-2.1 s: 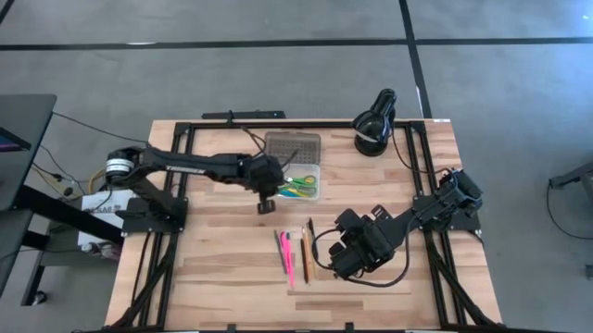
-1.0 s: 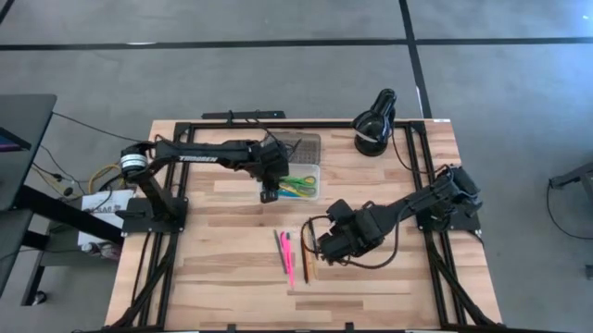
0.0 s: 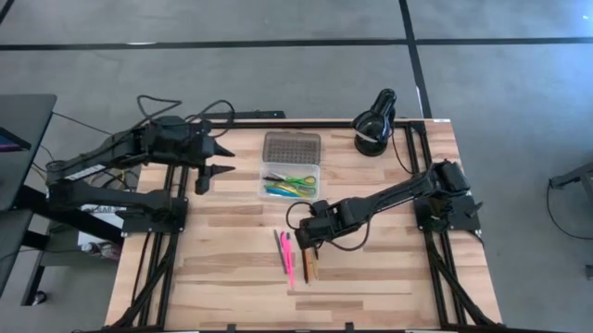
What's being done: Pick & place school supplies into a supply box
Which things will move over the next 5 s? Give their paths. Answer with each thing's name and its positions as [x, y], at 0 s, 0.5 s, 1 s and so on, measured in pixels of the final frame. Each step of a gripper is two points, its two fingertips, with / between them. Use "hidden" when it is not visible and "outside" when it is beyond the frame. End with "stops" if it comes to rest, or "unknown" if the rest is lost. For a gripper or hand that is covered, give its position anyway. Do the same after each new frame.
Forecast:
black pen: [314, 238] [314, 238] [315, 238] [315, 238] hidden [329, 240] [329, 240] [324, 234] [314, 211] [304, 176] [295, 173]
robot's right gripper: [313, 237]/[319, 235] [312, 237]/[319, 234] [311, 241]/[318, 238] [316, 237]/[320, 236] [336, 241]/[337, 240] [338, 245]/[340, 244] [338, 243]/[339, 243] [331, 239]/[331, 239] [315, 211]/[316, 211] [303, 180]/[303, 179] [298, 177]/[298, 176]

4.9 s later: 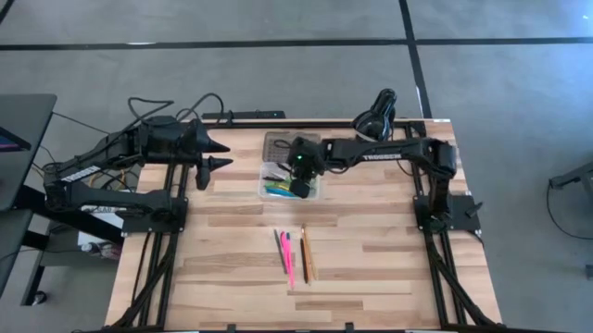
black pen: [295, 173] [298, 172] [294, 181] [292, 185] stops
gray pen: [280, 252] [280, 252] [280, 252] [280, 252] [280, 252] [280, 252] [280, 252] [278, 252] [276, 253] [271, 254] [266, 255]
robot's left gripper: [230, 150]/[233, 160] [230, 147]/[233, 157] [230, 148]/[233, 157] [236, 165]/[237, 175] [254, 198]/[253, 208] [268, 222]/[265, 231] [275, 237]/[270, 245] [279, 236]/[275, 244] [274, 239]/[269, 247] [257, 238]/[254, 242] [255, 238]/[253, 241]
robot's right gripper: [294, 176]/[294, 175] [298, 174]/[298, 173] [295, 181]/[296, 177] [294, 187]/[298, 180] [305, 211]/[308, 205] [320, 235]/[324, 229] [330, 248]/[336, 243] [333, 254]/[339, 249] stops

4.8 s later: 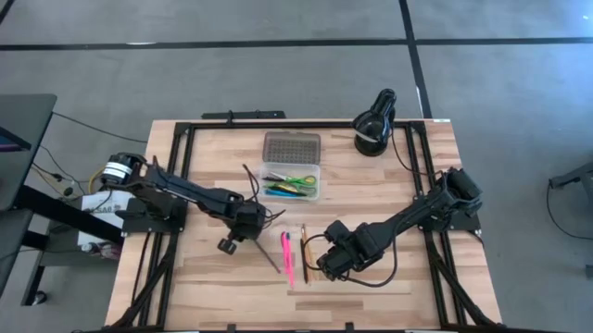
gray pen: [266, 255] [266, 255] [266, 255] [267, 254] [264, 248] [254, 240] [245, 232] [243, 225] [248, 214] [267, 184] [277, 181]
robot's left gripper: [249, 236]/[247, 239] [264, 242]/[259, 249] [269, 248]/[262, 255] [265, 247]/[262, 252] [260, 245]/[259, 247] [258, 243]/[257, 245] [239, 229]/[239, 231] [236, 227]/[236, 228] [247, 212]/[247, 213] [271, 186]/[271, 187] [282, 179]/[282, 180]
robot's right gripper: [336, 252]/[342, 247] [336, 251]/[341, 247] [334, 249]/[340, 244] [334, 249]/[340, 244] [334, 249]/[340, 244] [335, 249]/[340, 244] [334, 249]/[340, 243] [334, 247]/[339, 242] [332, 243]/[338, 238] stops

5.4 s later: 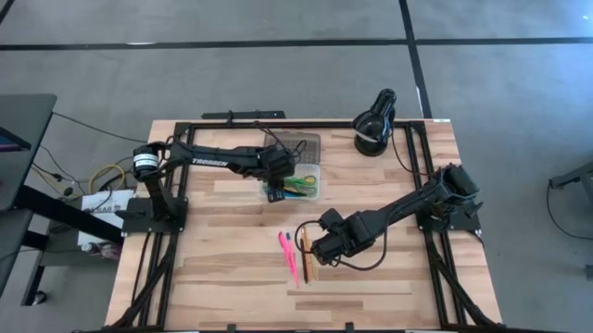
robot's left gripper: [281, 174]/[282, 182] [271, 174]/[271, 183] [248, 159]/[249, 169] [242, 156]/[244, 166] stops
robot's right gripper: [330, 240]/[336, 235] [310, 248]/[316, 244] [310, 250]/[316, 247] [309, 253]/[315, 250] [310, 252]/[316, 249] [308, 254]/[313, 251] [315, 252]/[319, 251] [330, 251]/[332, 251] [334, 253]/[338, 251] [340, 250]/[343, 248] [343, 247]/[343, 247]

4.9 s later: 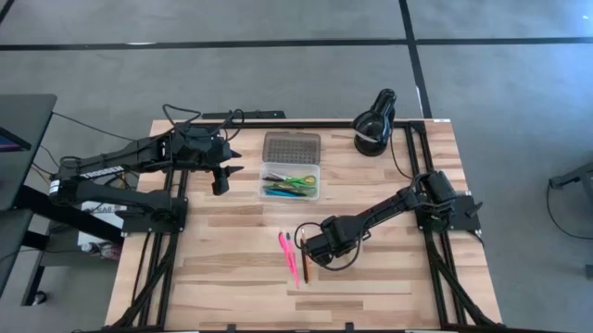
light wooden pencil: [321, 250] [321, 250] [321, 250] [320, 247] [313, 236] [302, 198] [296, 173] stops
robot's left gripper: [241, 157]/[243, 166] [242, 156]/[244, 166] [242, 156]/[244, 166] [242, 156]/[244, 166] [242, 156]/[244, 166] [241, 161]/[243, 170] [241, 165]/[243, 174] [241, 163]/[244, 172] [242, 162]/[245, 171] [246, 175]/[246, 185] [270, 208]/[267, 218]
robot's right gripper: [342, 247]/[344, 247] [342, 247]/[343, 247] [342, 247]/[342, 247] [339, 245]/[339, 245] [329, 238]/[329, 238] [314, 199]/[314, 199] [298, 172]/[298, 172] [295, 171]/[295, 171] [295, 174]/[297, 171] [295, 179]/[298, 172] [321, 194]/[326, 188]

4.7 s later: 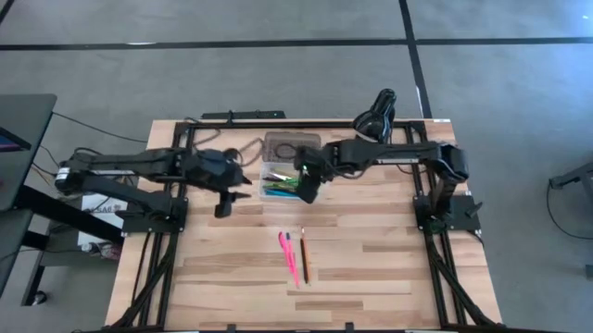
pink pen: [285, 253] [285, 253] [285, 253] [285, 253] [285, 253] [285, 253] [286, 253] [286, 252] [286, 250] [279, 250] [269, 245]
robot's left gripper: [252, 184]/[251, 195] [277, 219]/[272, 228] [284, 236]/[278, 244] [289, 243]/[283, 250] [288, 244]/[282, 251] [286, 244]/[280, 250] [284, 245]/[278, 252] [281, 245]/[275, 252] [279, 247]/[275, 251] [268, 246]/[266, 249] [258, 237]/[257, 239]
robot's right gripper: [305, 181]/[309, 175] [333, 206]/[338, 200] [358, 236]/[364, 231] [371, 254]/[378, 250] [374, 256]/[381, 252] [375, 254]/[382, 250] stops

